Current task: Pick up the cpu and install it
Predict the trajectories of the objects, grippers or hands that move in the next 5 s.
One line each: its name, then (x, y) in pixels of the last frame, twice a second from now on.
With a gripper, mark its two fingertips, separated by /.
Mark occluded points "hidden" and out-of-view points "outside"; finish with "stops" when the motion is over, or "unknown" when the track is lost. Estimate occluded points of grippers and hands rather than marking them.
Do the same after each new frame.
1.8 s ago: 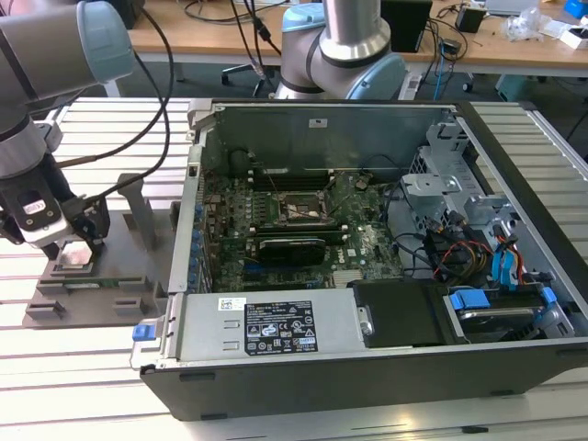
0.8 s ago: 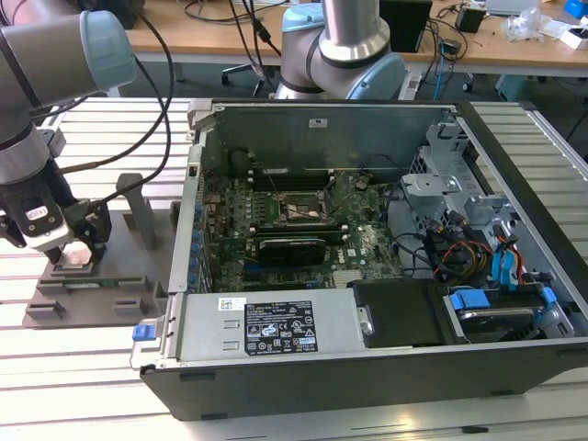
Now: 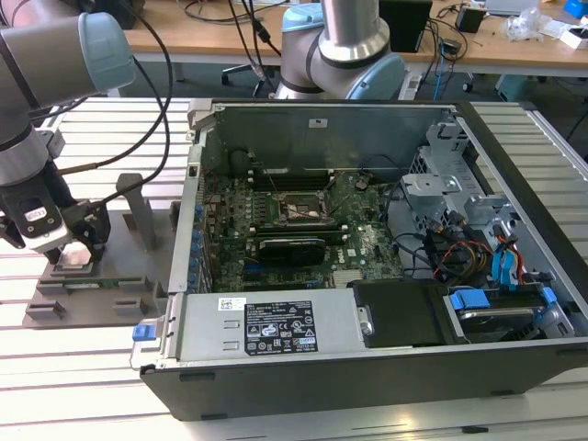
silver square CPU: (74, 256) (74, 256) (74, 256) (74, 256) (73, 254) (71, 249) (67, 244) (63, 239) (59, 233) (56, 230) (53, 227)
gripper: (106, 264)/(68, 267) (106, 263)/(68, 266) (106, 263)/(68, 266) (102, 264)/(72, 267) (102, 264)/(72, 267) (98, 257)/(67, 259) (93, 250)/(62, 252) (91, 246)/(59, 249) (89, 242)/(56, 244) (87, 239)/(54, 241) (85, 236)/(52, 238)

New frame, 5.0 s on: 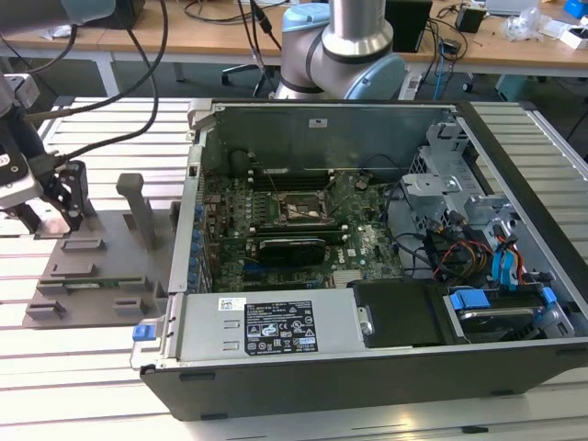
silver square CPU: (53, 227) (49, 222) (46, 217) (42, 211) (38, 207) (33, 199) (27, 190) (22, 181) (16, 173) (11, 165) (6, 156)
gripper: (85, 236)/(52, 238) (83, 232)/(49, 235) (80, 228)/(46, 230) (77, 222)/(42, 225) (74, 218)/(38, 220) (71, 212)/(34, 214) (66, 204)/(28, 206) (60, 195)/(22, 197) (54, 185)/(15, 187) (51, 179)/(10, 181) (51, 178)/(10, 181)

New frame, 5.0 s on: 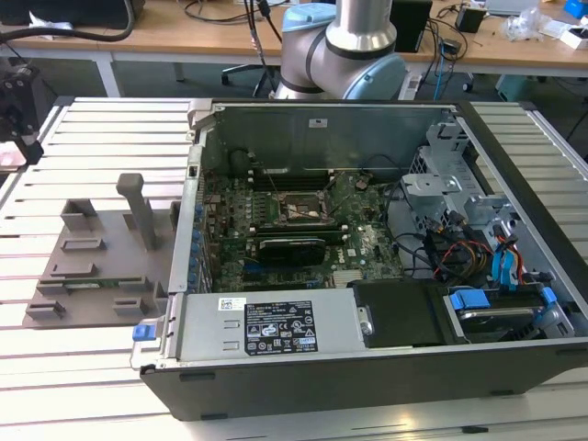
silver square CPU: (6, 156) (18, 157) (31, 157) (44, 157) (56, 158) (76, 158) (95, 158) (115, 157) (137, 156) (154, 156) (170, 156)
gripper: (51, 178)/(10, 181) (53, 178)/(12, 181) (62, 178)/(22, 180) (82, 178)/(42, 180) (98, 177)/(59, 179) (115, 177)/(76, 179) (130, 176)/(91, 178) (148, 176)/(109, 178) (171, 175)/(133, 177) (186, 175)/(148, 177) (201, 175)/(163, 177)

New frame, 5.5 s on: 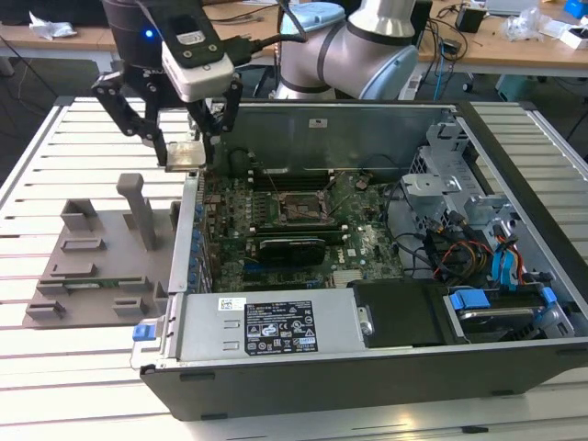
silver square CPU: (186, 155) (205, 154) (225, 153) (244, 152) (259, 150) (274, 149) (288, 147) (302, 145) (309, 145) (315, 145) (322, 145)
gripper: (216, 175)/(179, 177) (238, 173)/(201, 175) (252, 171)/(216, 172) (264, 169)/(228, 170) (279, 166)/(244, 168) (290, 164)/(256, 166) (304, 162)/(270, 164) (317, 160)/(284, 161) (326, 158)/(293, 160) (336, 157)/(303, 158) (337, 159)/(305, 161)

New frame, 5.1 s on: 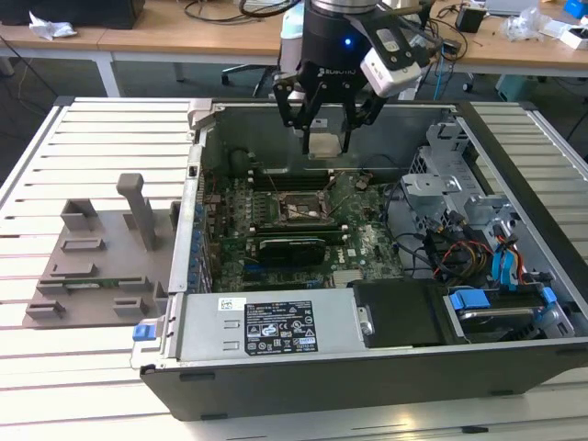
silver square CPU: (323, 145) (322, 150) (321, 154) (321, 157) stops
gripper: (336, 159)/(305, 161) (334, 162)/(303, 164) (334, 166)/(303, 167) (333, 168)/(303, 170) stops

